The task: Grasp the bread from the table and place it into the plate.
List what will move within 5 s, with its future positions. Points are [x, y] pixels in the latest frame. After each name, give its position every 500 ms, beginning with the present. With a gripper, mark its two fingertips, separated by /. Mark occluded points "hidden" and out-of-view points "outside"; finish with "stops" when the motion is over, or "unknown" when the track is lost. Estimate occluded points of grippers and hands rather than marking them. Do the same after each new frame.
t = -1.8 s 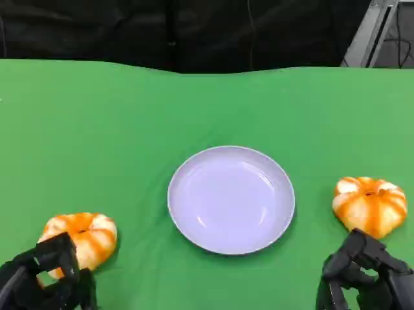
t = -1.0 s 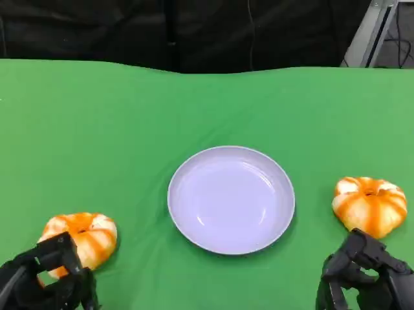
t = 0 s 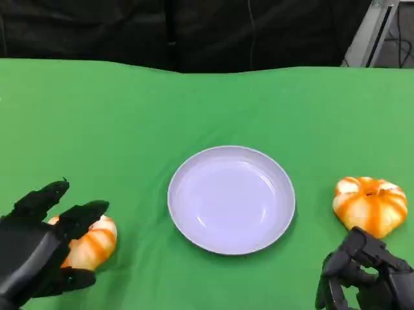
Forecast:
round orange-striped bread: [78, 245] [78, 245] [78, 245] [78, 243] [83, 236] [87, 226] [89, 222] [106, 204] [135, 168] [144, 175] [232, 170]
left gripper: [95, 278]/[108, 204] [94, 280]/[103, 212] [92, 282]/[98, 221] [91, 270]/[93, 227] [97, 263]/[95, 222] [102, 254]/[97, 213] [103, 250]/[99, 209] [118, 234]/[114, 193] [146, 203]/[142, 161] [155, 208]/[152, 167] [236, 201]/[237, 160]

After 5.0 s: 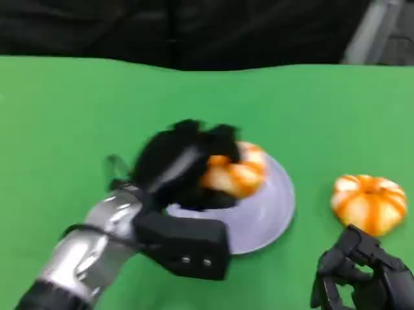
round orange-striped bread: [232, 170] [230, 164] [230, 164] [230, 165] [227, 167] [222, 173] [216, 184] [214, 192] [212, 195] [210, 198] [209, 199]
left gripper: [236, 201]/[237, 160] [235, 196]/[239, 155] [235, 196]/[239, 155] [236, 197]/[240, 156] [233, 198]/[237, 159] [228, 202]/[232, 165] [221, 212]/[226, 176] [219, 220]/[224, 184] [217, 223]/[223, 187] [215, 225]/[221, 189] [215, 226]/[220, 190]

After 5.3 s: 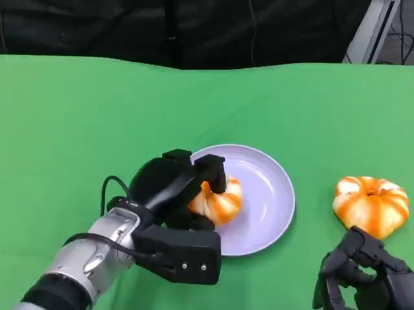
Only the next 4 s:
round orange-striped bread: [209, 200] [206, 201] [207, 203] [209, 208] stops
left gripper: [214, 227]/[220, 191] [212, 228]/[217, 193] [210, 229]/[221, 195] [213, 231]/[230, 187] [221, 230]/[239, 162] [220, 224]/[237, 163] [184, 222]/[198, 201] [133, 269]/[122, 249] [92, 306]/[62, 288]

